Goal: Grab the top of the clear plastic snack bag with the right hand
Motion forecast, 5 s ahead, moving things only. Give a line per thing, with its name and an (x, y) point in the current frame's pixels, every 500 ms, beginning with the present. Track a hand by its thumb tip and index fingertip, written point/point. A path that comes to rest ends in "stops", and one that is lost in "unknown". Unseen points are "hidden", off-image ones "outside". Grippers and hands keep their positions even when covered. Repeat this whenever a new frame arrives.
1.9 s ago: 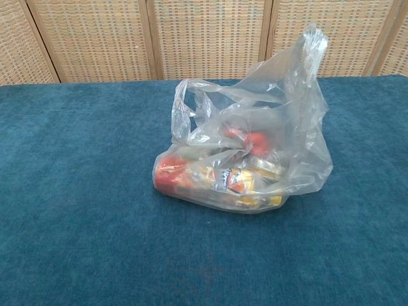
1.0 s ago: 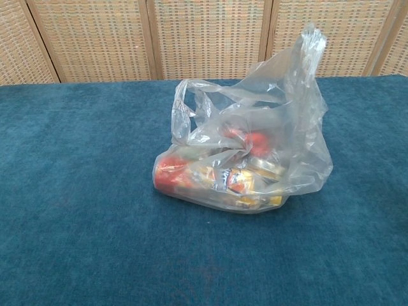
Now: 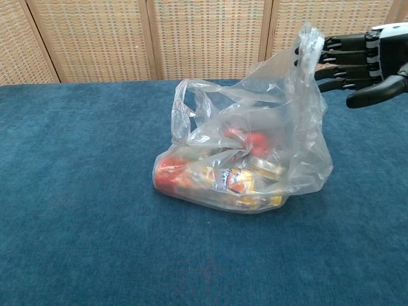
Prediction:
clear plastic snack bag: (251, 140) (250, 141) (249, 140) (250, 139) (251, 136) (252, 135) (253, 133) (254, 133) (254, 131) (252, 127) (249, 124)
left robot hand: outside outside outside outside (3, 5)/(25, 0) (76, 78)/(107, 37) (160, 101)/(190, 55) (203, 83)/(210, 62) (219, 52)/(205, 45) (209, 19)/(189, 0) (216, 0)/(193, 0)
right robot hand: (347, 103)/(296, 51) (309, 82)/(258, 64) (288, 32)/(242, 39) (289, 1)/(238, 20) (321, 0)/(257, 13) (337, 0)/(275, 13) (339, 0)/(283, 11) (333, 1)/(284, 15) (328, 2)/(283, 19) (322, 0)/(279, 14) (310, 0)/(269, 1)

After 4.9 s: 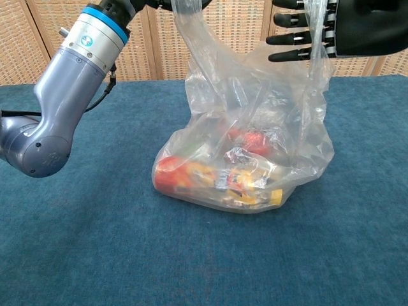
clear plastic snack bag: (249, 124) (248, 122) (246, 121) (245, 121) (242, 122) (240, 123) (239, 123) (240, 123) (241, 122) (243, 122) (246, 123)
left robot hand: (214, 0)/(191, 0) (224, 0)/(201, 0) (232, 0)/(210, 0) (237, 0)/(217, 0) (244, 0)/(225, 0) (244, 0)/(226, 0) (246, 0)/(228, 0) (250, 0)/(231, 0) (252, 0)/(233, 0) (250, 0)/(231, 0) (243, 0)/(228, 0)
right robot hand: (314, 0)/(273, 1) (294, 0)/(256, 0) (278, 0)/(242, 0) (266, 0)/(230, 0) (250, 0)/(214, 0) (242, 0)/(205, 0) (235, 0)/(198, 0) (237, 0)/(201, 0) (242, 0)/(209, 0) (249, 5)/(218, 0) (255, 10)/(227, 0)

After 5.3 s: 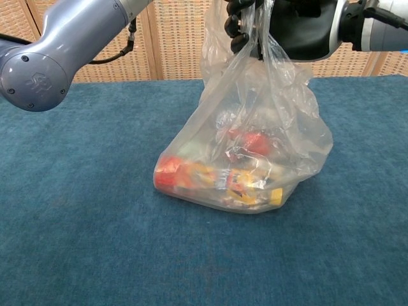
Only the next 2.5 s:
clear plastic snack bag: (247, 122) (248, 122) (250, 121) (254, 118) (257, 115) (257, 112)
left robot hand: (236, 0)/(226, 0) (216, 8)/(224, 0) (126, 12)/(144, 0) (45, 30)/(67, 0) outside outside
right robot hand: (257, 5)/(229, 0) (261, 10)/(237, 0) (266, 10)/(244, 0) (269, 2)/(246, 0) (266, 0)/(245, 0) (263, 0)/(241, 0)

